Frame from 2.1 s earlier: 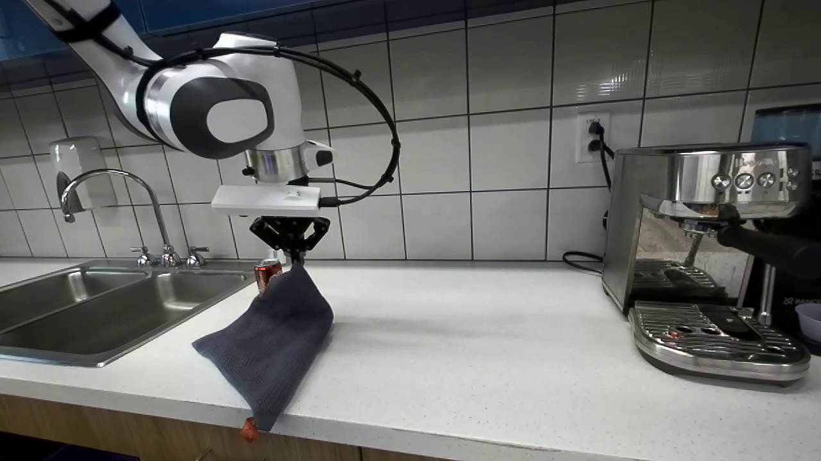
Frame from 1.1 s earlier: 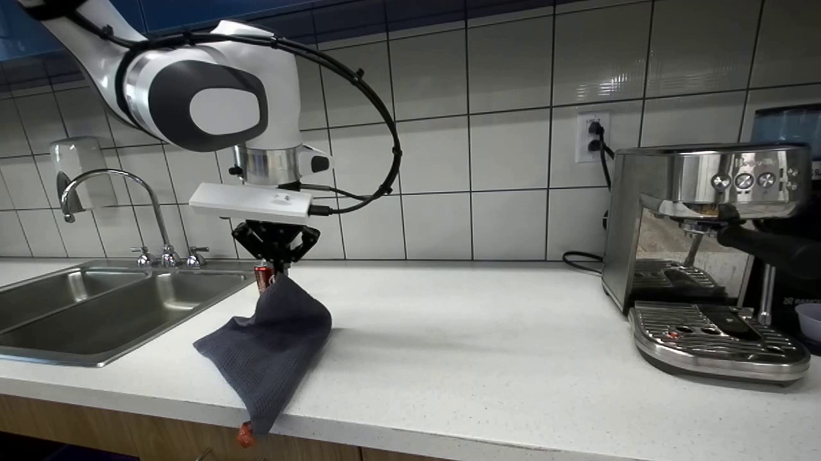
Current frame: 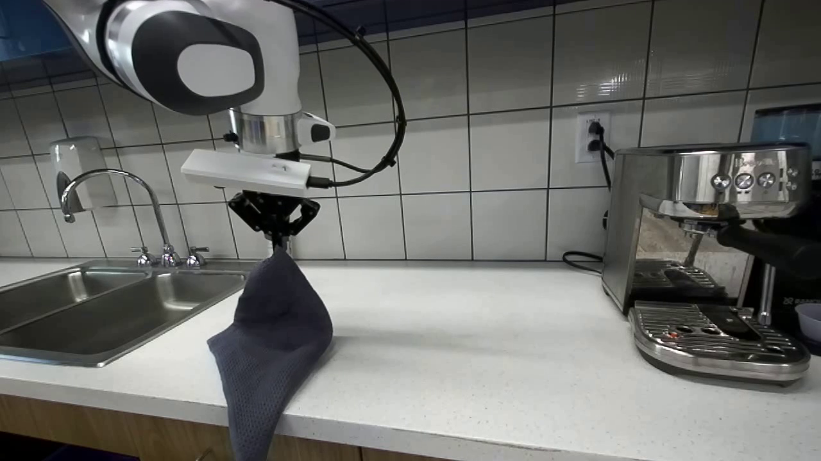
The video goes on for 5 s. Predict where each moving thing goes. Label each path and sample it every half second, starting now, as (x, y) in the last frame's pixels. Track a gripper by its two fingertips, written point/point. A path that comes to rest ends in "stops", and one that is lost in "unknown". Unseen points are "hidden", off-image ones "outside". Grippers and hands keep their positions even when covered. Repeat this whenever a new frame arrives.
dark blue-grey towel: (268, 348) (269, 349) (270, 350) (271, 350) (271, 349) (271, 347) (272, 344) (273, 342) (282, 337) (297, 326) (312, 314)
gripper: (282, 253)/(280, 252) (278, 251)/(277, 251) (281, 252)/(279, 252) (294, 250)/(292, 250) (301, 241)/(300, 241) (302, 235)/(301, 235) (306, 227)/(305, 227) (316, 226)/(315, 226) (327, 226)/(325, 226) (336, 222)/(335, 222) (340, 217)/(338, 217)

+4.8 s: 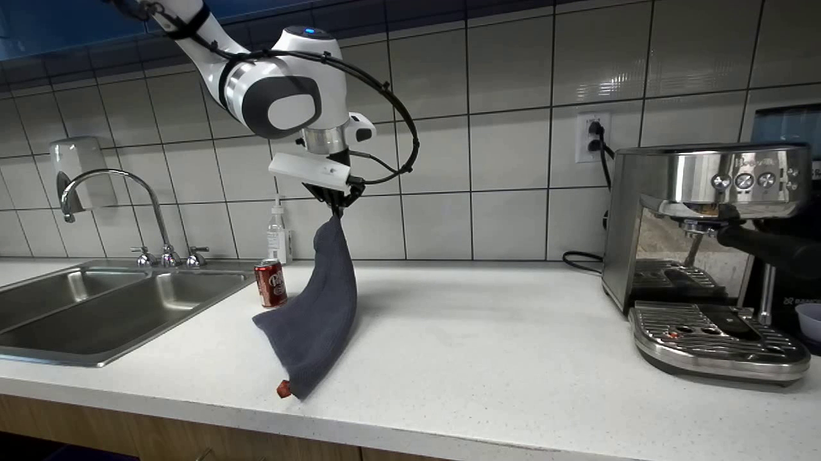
dark blue-grey towel: (312, 314) (312, 314) (312, 314) (314, 316) (316, 318) (316, 319) (314, 324) (312, 329) (310, 331) (308, 333) (307, 339)
gripper: (340, 218)/(339, 218) (339, 218)/(338, 217) (338, 216)/(337, 216) (338, 223)/(336, 223) (338, 230)/(337, 230) (332, 239)/(330, 239) (315, 259)/(313, 259) (304, 277)/(303, 277) (308, 271)/(306, 271) (296, 283)/(294, 283) (291, 304)/(290, 304)

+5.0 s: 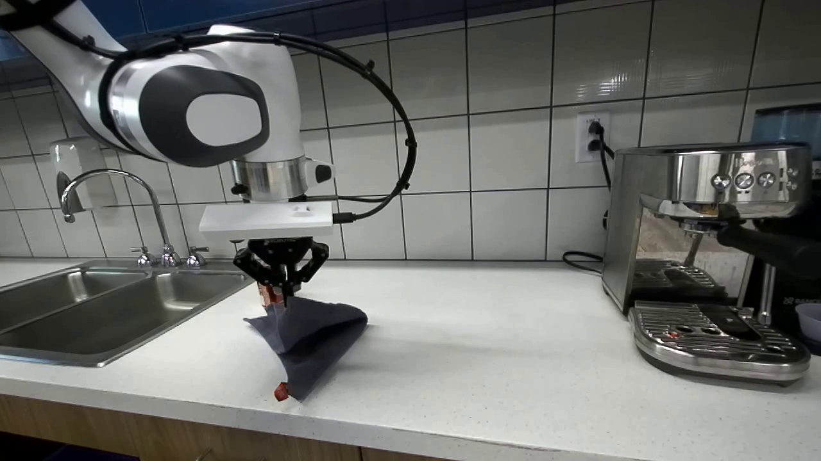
gripper: (291, 304)/(290, 304) (292, 316)/(290, 316) (307, 311)/(279, 316) (321, 297)/(263, 305) (317, 299)/(256, 305) (316, 296)/(252, 302) (313, 293)/(243, 297) (307, 280)/(231, 284) (313, 274)/(237, 280) (296, 278)/(223, 280) (293, 279)/(222, 281)

